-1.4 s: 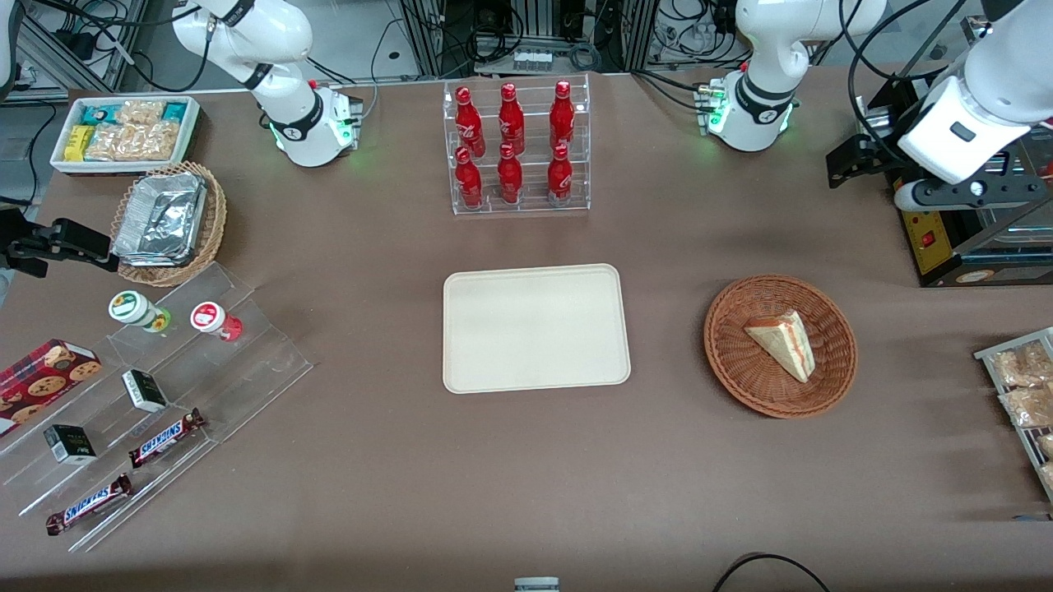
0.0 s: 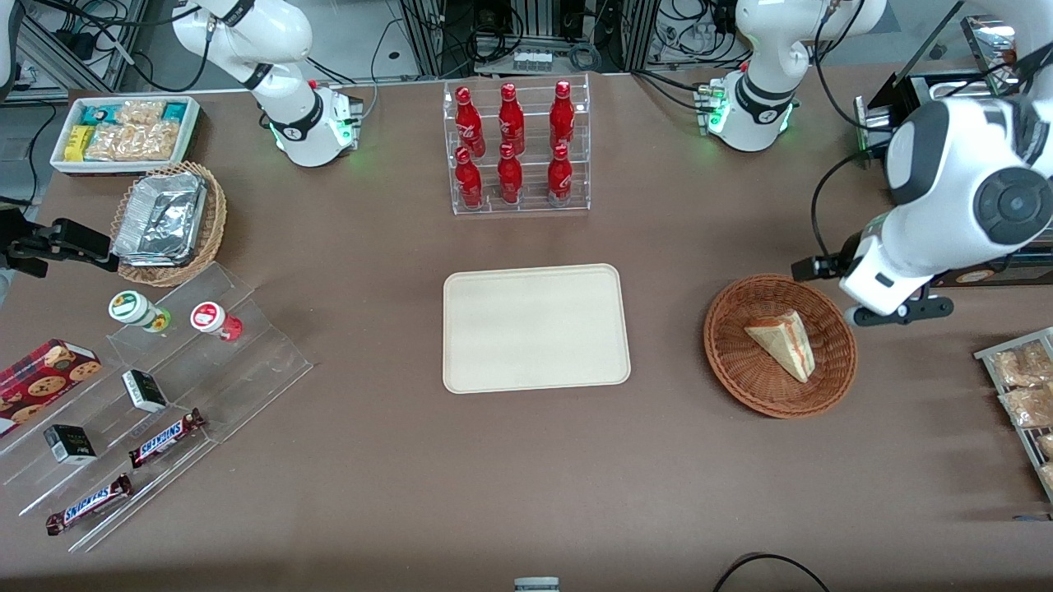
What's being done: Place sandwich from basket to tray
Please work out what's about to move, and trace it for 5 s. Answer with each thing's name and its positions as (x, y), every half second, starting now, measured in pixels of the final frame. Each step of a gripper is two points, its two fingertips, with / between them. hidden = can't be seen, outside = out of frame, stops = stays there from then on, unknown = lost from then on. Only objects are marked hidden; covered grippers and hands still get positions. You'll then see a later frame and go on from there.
triangular sandwich: (785, 342) (785, 342) (785, 342) (785, 342) (785, 342) (786, 341) (725, 338) (648, 334) (577, 334) (544, 336) (538, 336)
gripper: (800, 278)/(854, 269) (791, 312)/(834, 289) (785, 338)/(815, 305) (779, 338)/(808, 307) (772, 343)/(800, 313) (777, 333)/(789, 321) (752, 318)/(759, 314) (657, 300)/(665, 298) (563, 301)/(570, 299) (537, 318)/(544, 316) (529, 310)/(536, 309)

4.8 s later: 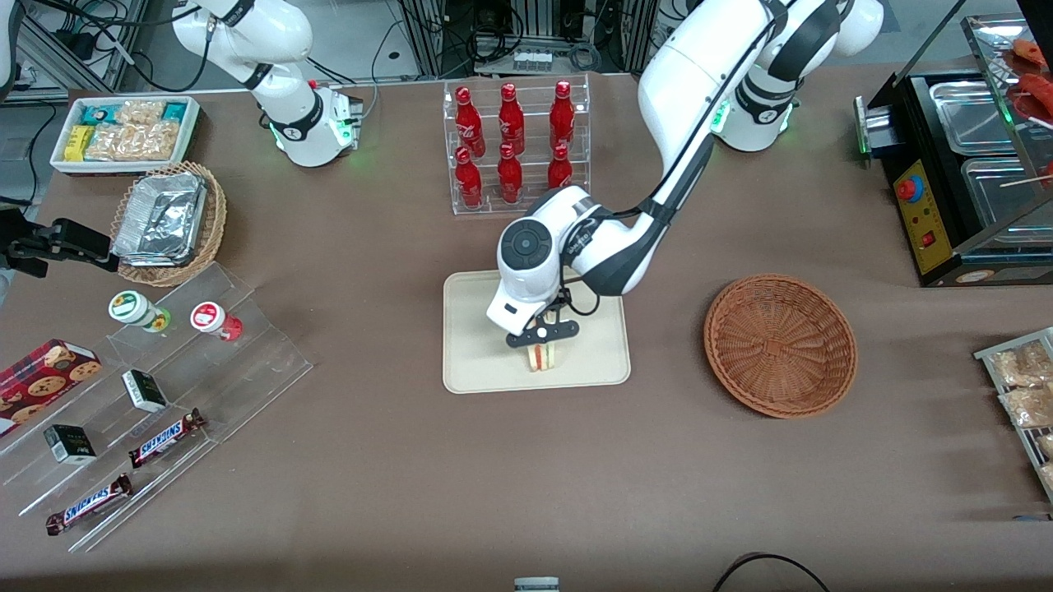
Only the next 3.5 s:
gripper: (534, 316)/(541, 315) (523, 311)/(542, 308) (510, 311)/(555, 302) (529, 304)/(579, 294) (591, 301)/(646, 293) (683, 303)/(741, 300) (781, 267)/(842, 268) (834, 217)/(898, 215)

